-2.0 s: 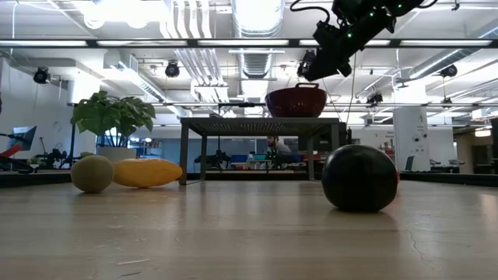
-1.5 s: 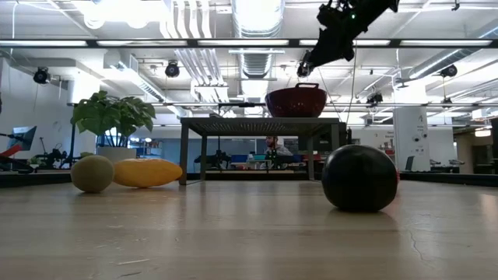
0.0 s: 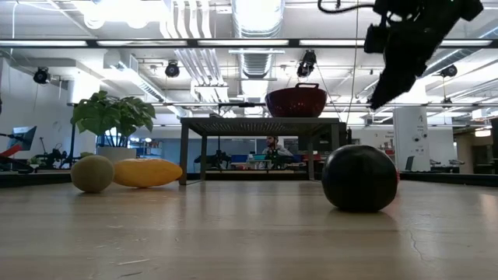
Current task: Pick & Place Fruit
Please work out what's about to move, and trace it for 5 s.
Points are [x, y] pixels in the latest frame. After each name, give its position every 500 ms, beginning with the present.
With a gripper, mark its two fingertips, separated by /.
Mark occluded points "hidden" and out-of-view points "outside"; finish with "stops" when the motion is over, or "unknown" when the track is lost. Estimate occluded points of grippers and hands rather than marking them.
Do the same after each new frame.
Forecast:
red round fruit: [382, 176] [382, 176] [382, 176] [382, 176] [382, 176] [381, 176] hidden hidden [364, 119] [344, 144] [312, 171]
robot's right gripper: [373, 98]/[372, 109] [374, 128]/[375, 135] [377, 148]/[378, 153] [378, 166]/[378, 169] [376, 186]/[377, 186] [375, 185]/[375, 185] [375, 184]/[375, 185] [375, 172]/[375, 173] [362, 115]/[361, 119] [338, 38]/[337, 48] [351, 45]/[351, 52]

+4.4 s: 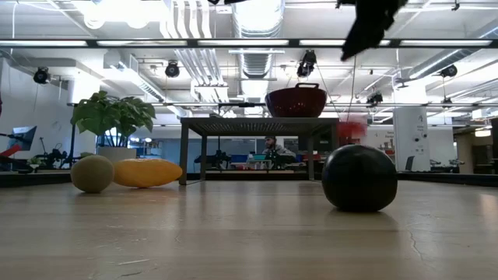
red round fruit: [352, 131] [318, 172] [294, 172] [282, 173] [279, 173] [279, 173] [279, 173] [279, 173] [279, 173] [279, 172] [279, 168]
robot's left gripper: outside outside [261, 9]/[263, 4] [249, 38]/[252, 36] [240, 52]/[243, 54] [215, 52]/[219, 56] [202, 44]/[205, 45] stops
robot's right gripper: [343, 52]/[342, 62] [346, 29]/[345, 37] [373, 95]/[373, 98] [353, 105]/[351, 108] [309, 117]/[315, 120] [276, 140]/[297, 145] [264, 159]/[292, 160] [259, 178]/[287, 177] [256, 184]/[284, 180] [262, 185]/[281, 183] [262, 185]/[280, 183]

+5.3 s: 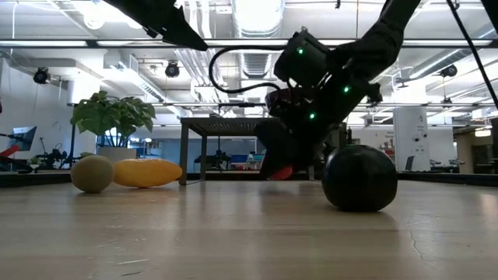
red round fruit: [279, 166] [289, 119] [300, 72] [318, 24] [311, 40] hidden hidden hidden hidden hidden hidden
robot's left gripper: [202, 45]/[205, 45] [202, 45]/[205, 44] [203, 44]/[206, 43] [203, 43]/[207, 42] [203, 43]/[207, 41] [203, 43]/[207, 42] [203, 44]/[207, 42] [203, 44]/[207, 42] [202, 44]/[206, 43] [190, 56]/[190, 57] [154, 81]/[139, 78]
robot's right gripper: [261, 177]/[279, 176] [270, 153]/[282, 156] [287, 77]/[295, 89] [306, 25]/[312, 37] [300, 44]/[308, 51] [289, 81]/[298, 83] [288, 98]/[297, 98] [288, 95]/[300, 96] [290, 60]/[298, 64] [312, 38]/[316, 43] [333, 28]/[337, 35]

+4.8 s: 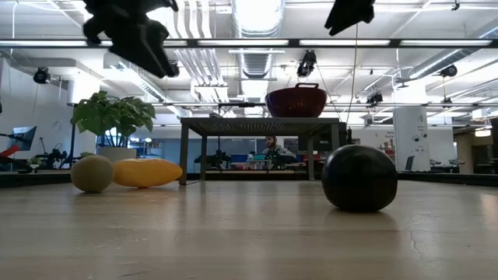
brown kiwi: [93, 173] [93, 173] [93, 173] [93, 173] [93, 173] [97, 173] [118, 174] [107, 176] [115, 176] [127, 176] [141, 176]
robot's left gripper: [169, 73]/[159, 73] [139, 87]/[120, 77] [118, 107]/[84, 102] [106, 141]/[64, 142] [109, 169]/[66, 175] [115, 177]/[75, 182] [109, 179]/[74, 178] [81, 185]/[47, 178] [113, 159]/[83, 148] [130, 183]/[101, 176] [145, 184]/[122, 179]
robot's right gripper: [326, 29]/[330, 36] [337, 30]/[341, 38] [336, 31]/[340, 38] [336, 32]/[340, 38] [335, 32]/[339, 38] [337, 43]/[340, 47] [338, 45]/[341, 49] [338, 45]/[341, 50] [338, 45]/[341, 50] [339, 46]/[341, 50] [339, 49]/[341, 52]

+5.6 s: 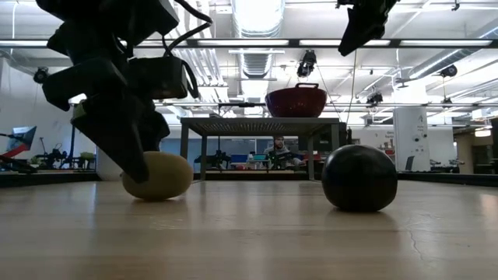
brown kiwi: [157, 176] [164, 158] [179, 123] [212, 49] [234, 5] [247, 0] hidden hidden hidden hidden hidden
robot's left gripper: [158, 178]/[143, 174] [156, 175]/[143, 171] [177, 129]/[177, 111] [224, 43]/[219, 5] [234, 20]/outside [261, 8]/outside outside outside outside outside [287, 6]/outside
robot's right gripper: [339, 52]/[342, 56] [339, 52]/[342, 56] [336, 41]/[336, 45] outside/[315, 4] outside outside outside outside outside outside outside

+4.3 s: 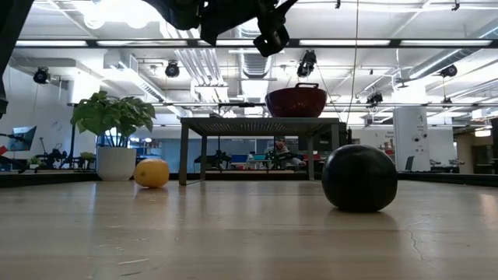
brown kiwi: hidden hidden hidden [314, 35] [306, 58] [298, 75] [290, 85] [288, 91] stops
robot's left gripper: outside [296, 2]/outside [279, 3]/outside [256, 12]/outside outside [229, 3]/outside [229, 5]/outside [228, 8]/outside [227, 9]/outside [217, 26]/[219, 3] [189, 62]/[179, 49]
robot's right gripper: outside outside outside [310, 32]/[312, 37] [303, 54]/[307, 58] [295, 76]/[300, 78] [284, 83]/[290, 84] [280, 90]/[287, 91] [279, 86]/[288, 87] [289, 45]/[295, 51] [315, 19]/[316, 31]

